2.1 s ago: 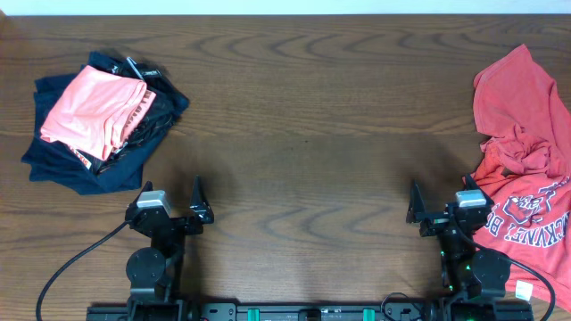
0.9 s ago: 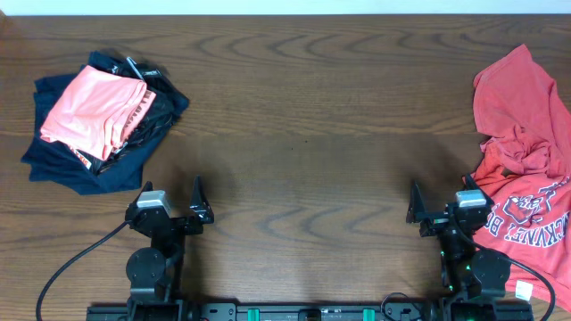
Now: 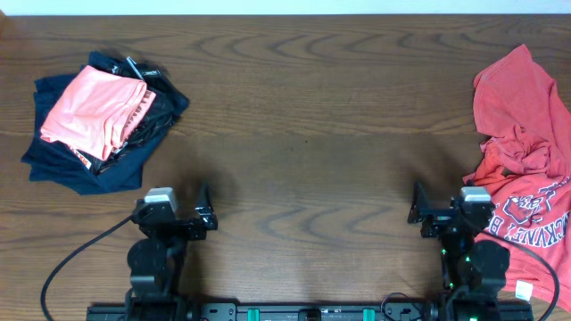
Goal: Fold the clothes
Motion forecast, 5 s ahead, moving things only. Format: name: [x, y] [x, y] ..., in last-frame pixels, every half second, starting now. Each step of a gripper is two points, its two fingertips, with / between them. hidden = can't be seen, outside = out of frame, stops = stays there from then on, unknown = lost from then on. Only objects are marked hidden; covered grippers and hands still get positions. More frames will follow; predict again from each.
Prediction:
red printed soccer T-shirt: [523, 183] [523, 183] [514, 181] [483, 176] [422, 157] [401, 150] [401, 150] [366, 137] [322, 121] stops
robot's left gripper: [162, 191]/[206, 187] [169, 195]/[213, 190] [188, 200]/[229, 195] [189, 189]/[229, 184] [188, 163]/[228, 160] [207, 170]/[244, 165] [249, 163]/[284, 165] [245, 123]/[246, 123] [200, 143]/[239, 134] [244, 195]/[283, 182] [260, 212]/[292, 193]
robot's right gripper: [417, 183]/[465, 183] [425, 177]/[472, 185] [454, 203]/[481, 215] [421, 191]/[421, 191] [300, 144]/[311, 138] [386, 146]/[427, 150] [417, 158]/[461, 169] [417, 163]/[460, 174] stops

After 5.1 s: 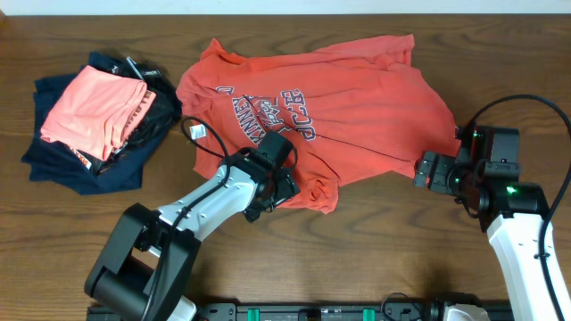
red printed soccer T-shirt: [318, 121] [316, 126] [312, 136] [312, 136] [319, 141] [331, 153] [341, 164] [341, 157] [342, 135] [337, 138] [337, 138]
robot's left gripper: [261, 209]/[291, 191] [266, 215]/[267, 215] [198, 213]/[198, 212] [198, 212]/[199, 212] [200, 208]/[201, 208] [208, 230]/[209, 230] [206, 237]/[207, 237] [204, 229]/[204, 229] [212, 157]/[213, 157] [219, 147]/[220, 147] [201, 159]/[225, 148]
robot's right gripper: [417, 163]/[460, 174] [418, 165]/[462, 176] [426, 177]/[466, 195] [435, 180]/[463, 201] [462, 191]/[462, 191] [500, 230]/[500, 230] [502, 243]/[502, 243] [514, 238]/[514, 238] [509, 169]/[509, 169] [479, 149]/[479, 149] [467, 157]/[485, 170]

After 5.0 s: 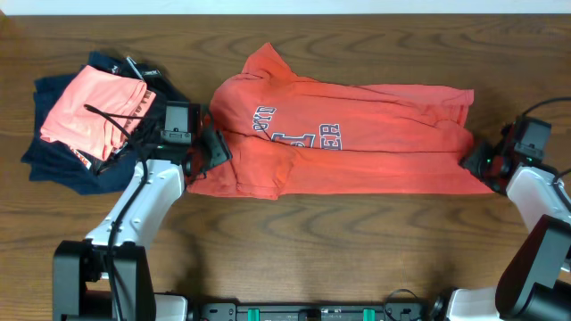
red printed soccer T-shirt: [337, 138] [338, 139] [340, 150] [344, 166] stops
robot's left gripper: [201, 159]/[225, 148] [201, 174]/[225, 163] [205, 208]/[218, 203] [199, 207]/[217, 199] [198, 200]/[217, 192] [198, 200]/[217, 192] [198, 200]/[217, 192] [199, 194]/[217, 186] [198, 129]/[219, 122] [205, 115]/[227, 109] [205, 116]/[227, 110]
robot's right gripper: [467, 157]/[485, 170] [470, 174]/[485, 185] [492, 209]/[498, 214] [490, 200]/[504, 214] [485, 195]/[499, 209] [488, 198]/[492, 202] [493, 197]/[493, 197] [486, 167]/[493, 174] [485, 127]/[498, 139] [467, 129]/[483, 141] [460, 126]/[474, 138]

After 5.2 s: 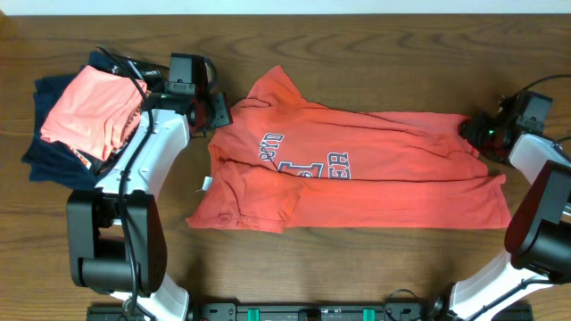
red printed soccer T-shirt: [344, 166] [344, 166] [344, 166] [344, 166] [344, 167] [344, 167] [344, 167] [341, 162] [342, 167] [346, 180] [350, 193]
robot's left gripper: [205, 116]/[227, 111] [205, 116]/[227, 111] [205, 114]/[227, 109] [207, 109]/[229, 104] [222, 89]/[243, 87] [246, 75]/[266, 73] [267, 83]/[268, 83] [256, 55]/[257, 55] [240, 116]/[241, 115] [236, 159]/[237, 159] [245, 179]/[247, 179]
robot's right gripper: [461, 124]/[475, 136] [460, 124]/[470, 132] [464, 128]/[464, 128] [475, 130]/[475, 130] [470, 150]/[470, 150] [469, 152]/[469, 152] [470, 150]/[470, 150] [481, 128]/[481, 128] [485, 150]/[485, 150] [496, 164]/[496, 164] [502, 184]/[502, 184]

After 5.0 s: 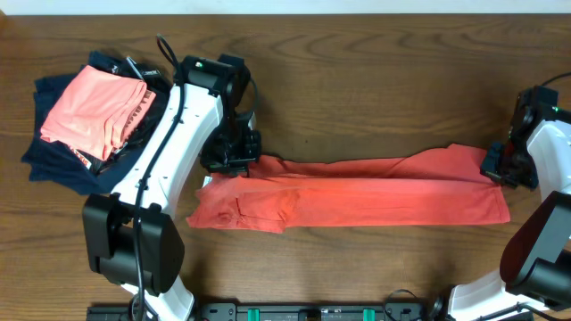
red printed soccer T-shirt: [350, 193] [352, 191] [352, 190] [350, 189] [350, 189] [350, 189] [350, 189] [340, 189] [325, 190] [317, 192] [317, 193]
robot's left gripper: [245, 179]/[247, 179] [245, 169]/[250, 168] [268, 162]/[271, 162] [302, 197]/[312, 200] [291, 183]/[307, 188] [242, 154]/[271, 159] [241, 158]/[269, 162] [229, 164]/[259, 164] [219, 164]/[248, 159] stops
robot's right gripper: [502, 184]/[502, 184] [508, 197]/[515, 201] [507, 196]/[515, 200] [505, 195]/[515, 200] [487, 186]/[513, 199] [478, 180]/[509, 194] [477, 183]/[477, 183] [486, 150]/[486, 150] [395, 166]/[395, 166] [339, 185]/[355, 183] [365, 167]/[384, 165]

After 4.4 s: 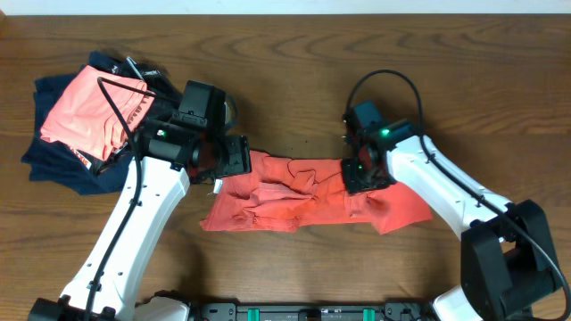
red printed soccer T-shirt: [317, 192] [317, 193] [318, 193] [316, 188] [314, 183] [313, 180] [313, 177] [312, 175] [312, 175] [313, 174] [289, 175]
robot's left gripper: [219, 164]/[248, 160] [217, 165]/[250, 159] [217, 165]/[250, 159] [217, 165]/[250, 159] [217, 165]/[250, 159] [217, 165]/[250, 159] [217, 165]/[250, 159] [216, 168]/[249, 162] [207, 192]/[246, 184] [215, 212]/[248, 202] [208, 208]/[210, 207]
robot's right gripper: [346, 185]/[361, 183] [363, 173]/[380, 171] [359, 172]/[379, 171] [352, 148]/[352, 148] [346, 140]/[346, 140] [338, 127]/[338, 127] [340, 127]/[340, 127] [307, 145]/[322, 140] [365, 150]/[388, 149] [373, 152]/[397, 152] [382, 155]/[406, 155]

